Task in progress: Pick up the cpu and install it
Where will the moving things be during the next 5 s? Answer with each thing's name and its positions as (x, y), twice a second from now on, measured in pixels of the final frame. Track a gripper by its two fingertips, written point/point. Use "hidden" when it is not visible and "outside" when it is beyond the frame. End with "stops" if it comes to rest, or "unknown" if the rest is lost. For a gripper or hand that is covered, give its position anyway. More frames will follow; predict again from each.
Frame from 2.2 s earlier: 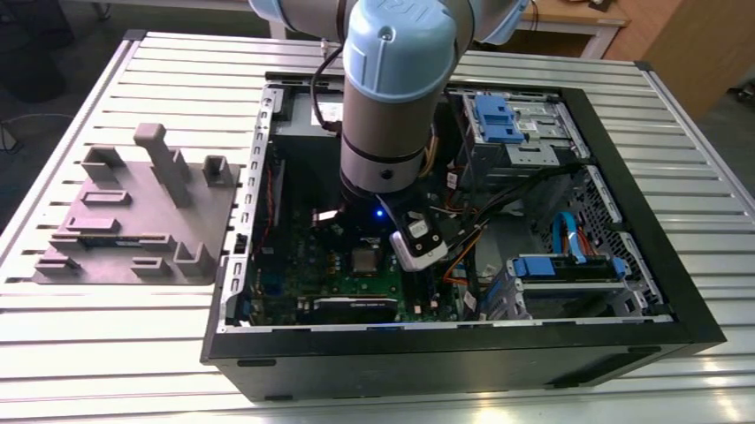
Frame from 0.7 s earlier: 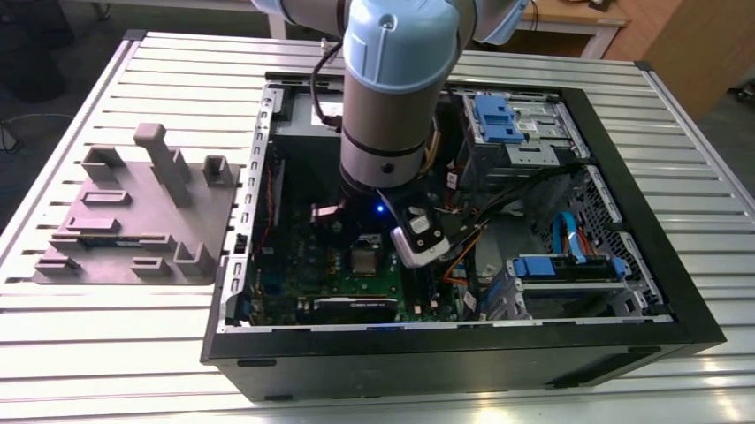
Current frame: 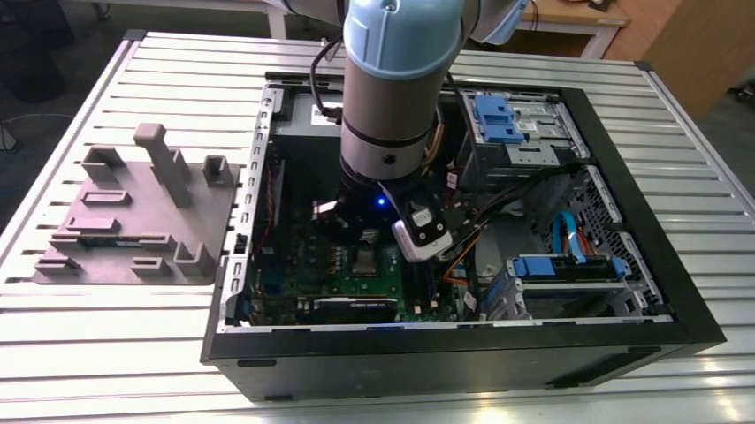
gripper: (380, 259)/(358, 260) (373, 260)/(365, 260) (369, 260)/(369, 260) (369, 260)/(369, 260) (369, 258)/(369, 258) (369, 257)/(369, 257) stops

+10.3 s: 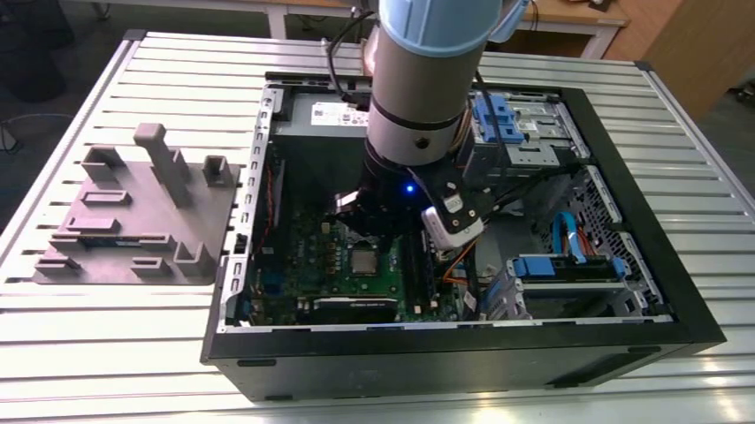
gripper: (387, 250)/(387, 250) (386, 241)/(386, 241) (388, 238)/(388, 238) (389, 238)/(389, 238) (390, 238)/(390, 238) (390, 238)/(390, 238) (390, 238)/(389, 238) (391, 237)/(390, 237) (397, 234)/(397, 234) (404, 228)/(404, 228) (403, 228)/(403, 228)

